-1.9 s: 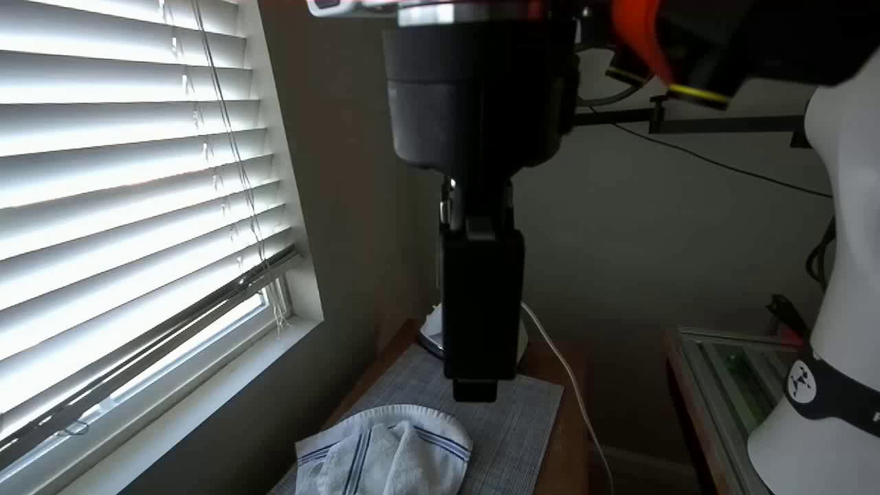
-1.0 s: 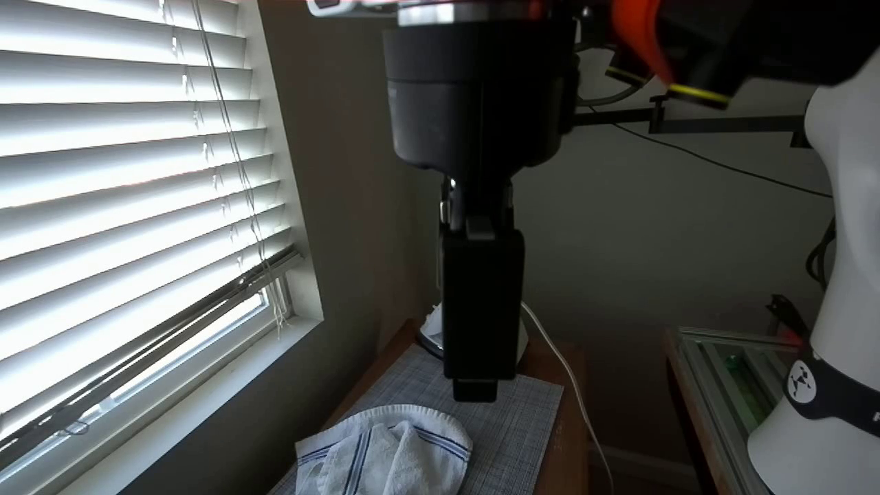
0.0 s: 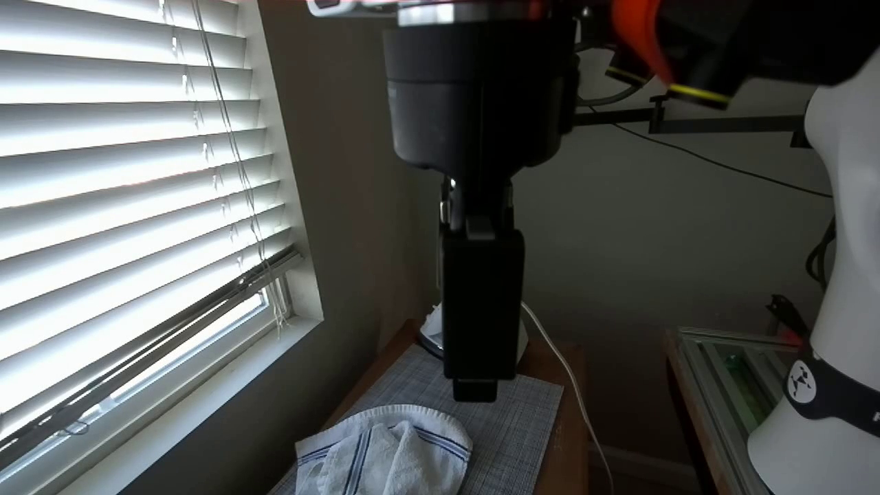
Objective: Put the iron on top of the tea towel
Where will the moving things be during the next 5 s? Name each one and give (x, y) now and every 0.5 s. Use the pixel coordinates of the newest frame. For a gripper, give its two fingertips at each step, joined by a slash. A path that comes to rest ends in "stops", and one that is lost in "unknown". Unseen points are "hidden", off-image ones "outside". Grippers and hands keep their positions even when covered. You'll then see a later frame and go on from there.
gripper: (470, 293)/(474, 391) (469, 290)/(472, 387) (469, 260)/(482, 329) (474, 213)/(475, 253) (468, 174)/(434, 197) (486, 205)/(455, 232) (506, 224)/(479, 251) (507, 218)/(481, 244) (491, 240)/(467, 264) (483, 267)/(458, 289) (491, 271)/(473, 293)

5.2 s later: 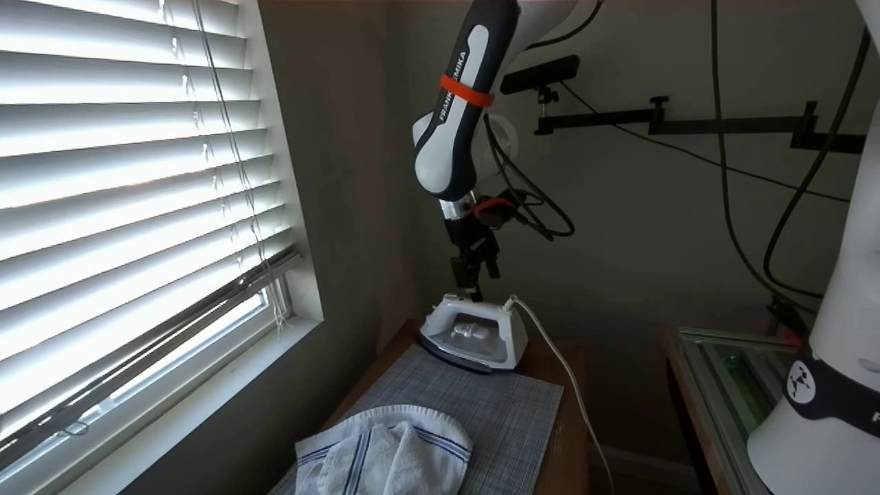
white clothes iron: (473, 334) (473, 334) (473, 334) (473, 334) (473, 334) (471, 332) (472, 328) (480, 325) (477, 326) (456, 342) (426, 367)
gripper: (494, 277)/(478, 300) (490, 297)/(475, 320) (484, 303)/(468, 323) (484, 304)/(468, 323) (482, 317)/(473, 328) (479, 324)/(478, 326) (474, 324)/(474, 324) (483, 320)/(483, 320) (486, 316)/(486, 316) (464, 325)/(464, 325) (432, 351)/(432, 351)

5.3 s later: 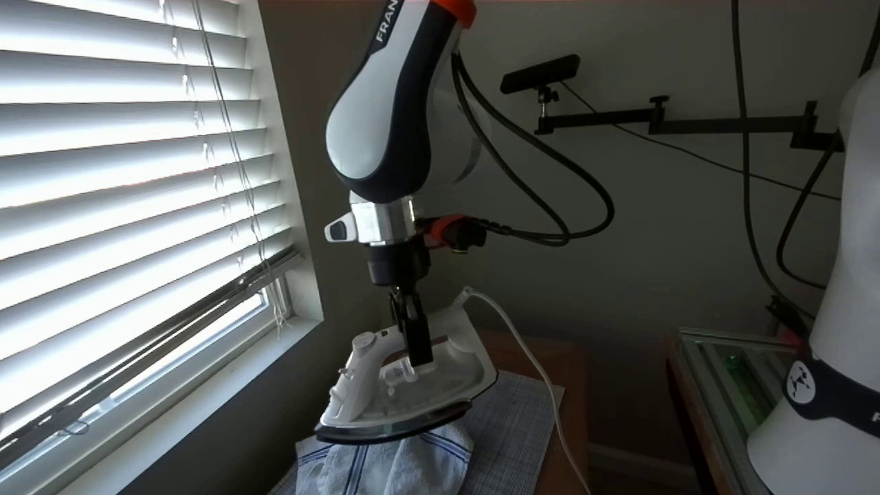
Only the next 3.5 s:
white clothes iron: (410, 381) (403, 398) (396, 415) (395, 432) (402, 448) stops
gripper: (417, 366)/(417, 366) (408, 387)/(408, 387) (399, 402)/(399, 402) (404, 418)/(404, 418) (410, 440)/(410, 440) (407, 430)/(409, 436) (408, 414)/(419, 437) (390, 373)/(396, 410)

